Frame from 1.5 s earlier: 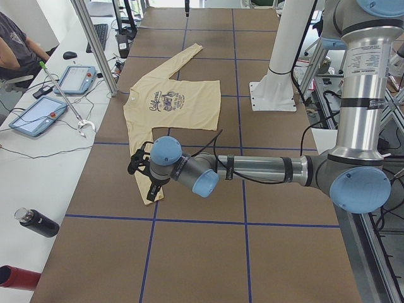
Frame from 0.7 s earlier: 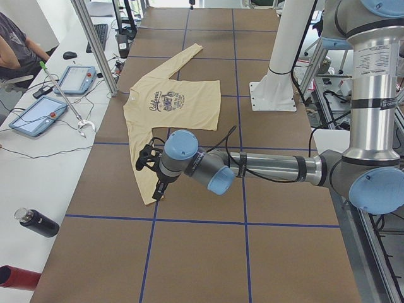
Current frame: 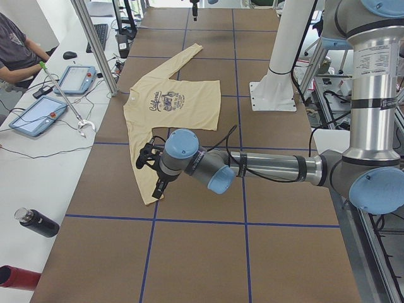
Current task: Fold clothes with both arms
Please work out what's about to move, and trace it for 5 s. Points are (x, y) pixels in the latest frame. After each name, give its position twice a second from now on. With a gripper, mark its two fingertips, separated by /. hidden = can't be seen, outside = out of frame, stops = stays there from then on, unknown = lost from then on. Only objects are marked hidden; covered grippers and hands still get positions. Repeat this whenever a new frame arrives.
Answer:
robot's right gripper: (196, 21)/(197, 16) (196, 38)/(197, 33) (195, 45)/(197, 41) (196, 46)/(198, 42) (196, 46)/(198, 44) (195, 41)/(195, 41) (180, 38)/(180, 38) (160, 60)/(160, 60) (149, 71)/(149, 71) (149, 90)/(149, 90) (144, 95)/(148, 94)

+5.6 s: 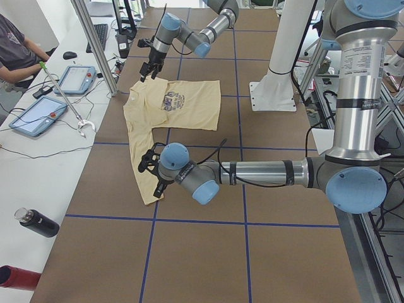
yellow long-sleeved shirt: (165, 112) (165, 112) (165, 112) (165, 112) (165, 112) (165, 111) (167, 109) (169, 107) (170, 105) stops
robot's left gripper: (159, 191)/(169, 173) (139, 203)/(148, 189) (141, 205)/(145, 198) (146, 204)/(149, 199) (147, 205)/(150, 200) (147, 199)/(147, 199) (145, 154)/(145, 154) (160, 94)/(160, 94) (173, 71)/(173, 71) (176, 67)/(176, 67) (176, 70)/(174, 63)
robot's right gripper: (142, 83)/(152, 80) (164, 64)/(171, 61) (175, 52)/(181, 50) (177, 51)/(182, 48) (177, 51)/(182, 49) (177, 51)/(182, 48) (183, 46)/(187, 43) (186, 43)/(190, 40) stops

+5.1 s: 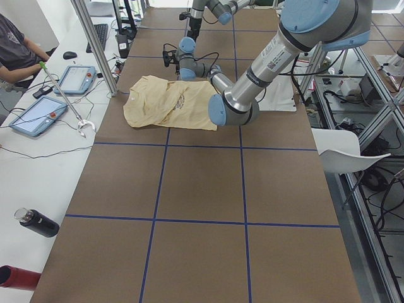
robot's left gripper: (177, 73)/(175, 63) (176, 85)/(176, 75) (176, 88)/(175, 77) stops
robot's right gripper: (189, 47)/(194, 44) (206, 67)/(212, 64) (213, 79)/(220, 76) (214, 82)/(221, 78) (215, 82)/(220, 80) (216, 83)/(218, 82) (217, 82)/(217, 82) (216, 82)/(218, 81) (215, 82)/(220, 79) (215, 83)/(220, 80) (216, 83)/(218, 82)

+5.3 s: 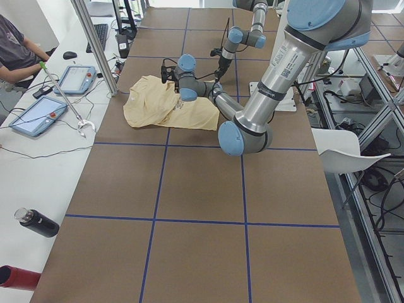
yellow long-sleeved shirt: (171, 104) (172, 103) (172, 103) (172, 103) (172, 103) (172, 103) (172, 103) (172, 103) (175, 102) (179, 100) (184, 98)
robot's left gripper: (176, 91)/(175, 81) (180, 109)/(179, 99) (197, 123)/(195, 114) (209, 129)/(206, 120) (214, 129)/(212, 121) (216, 129)/(213, 122) (216, 129)/(214, 123) (216, 129)/(215, 125) (221, 124)/(221, 124) (229, 113)/(229, 112) (237, 102)/(237, 102)
robot's right gripper: (217, 82)/(217, 82) (217, 78)/(217, 78) (218, 78)/(218, 78) (218, 78)/(218, 78) (218, 78)/(218, 78) (218, 78)/(219, 78) (219, 78)/(219, 78) (220, 79)/(220, 79) (220, 79)/(220, 79) (226, 71)/(226, 71) (234, 65)/(234, 65)

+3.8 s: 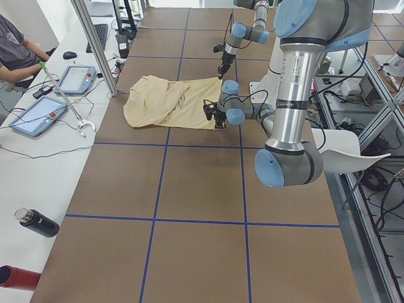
yellow long-sleeved shirt: (172, 103) (177, 101) (181, 99) (186, 97) (180, 98) (174, 100) (171, 101) stops
robot's left gripper: (217, 128)/(217, 128) (225, 118)/(225, 118) (234, 107)/(234, 107) (233, 99)/(233, 99) (198, 98)/(198, 98) (171, 102)/(171, 102) (159, 105)/(159, 105) (153, 114)/(153, 114) (151, 119)/(151, 119) (150, 120)/(150, 120) (146, 123)/(146, 119)
robot's right gripper: (220, 79)/(220, 79) (221, 76)/(221, 76) (232, 67)/(232, 67) (229, 65)/(229, 65) (199, 61)/(199, 61) (179, 62)/(179, 62) (168, 70)/(169, 70) (163, 74)/(164, 74) (162, 74)/(162, 73) (160, 75)/(161, 74) (153, 73)/(160, 68)

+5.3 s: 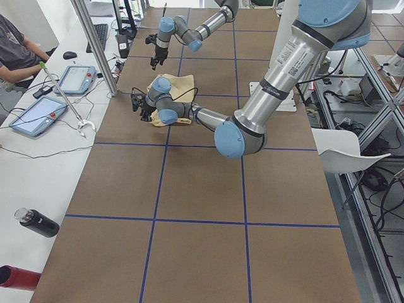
yellow long-sleeved shirt: (170, 100) (170, 100) (170, 100) (171, 100) (171, 99) (172, 99) (184, 95) (201, 90) (205, 89) stops
robot's left gripper: (143, 120)/(142, 115) (143, 112)/(142, 106) (145, 109)/(144, 102) (148, 109)/(147, 102) (148, 109)/(147, 103) (148, 109)/(147, 103) (152, 102)/(151, 96) (170, 95)/(169, 89) (194, 104)/(192, 97) (198, 112)/(196, 105) (199, 115)/(197, 109)
robot's right gripper: (155, 70)/(162, 66) (178, 72)/(185, 69) (188, 73)/(195, 72) (190, 77)/(197, 76) (190, 79)/(195, 78) (193, 77)/(193, 77) (219, 71)/(219, 71) (241, 74)/(243, 72) (220, 66)/(227, 64) (193, 61)/(201, 59) (188, 63)/(196, 60)

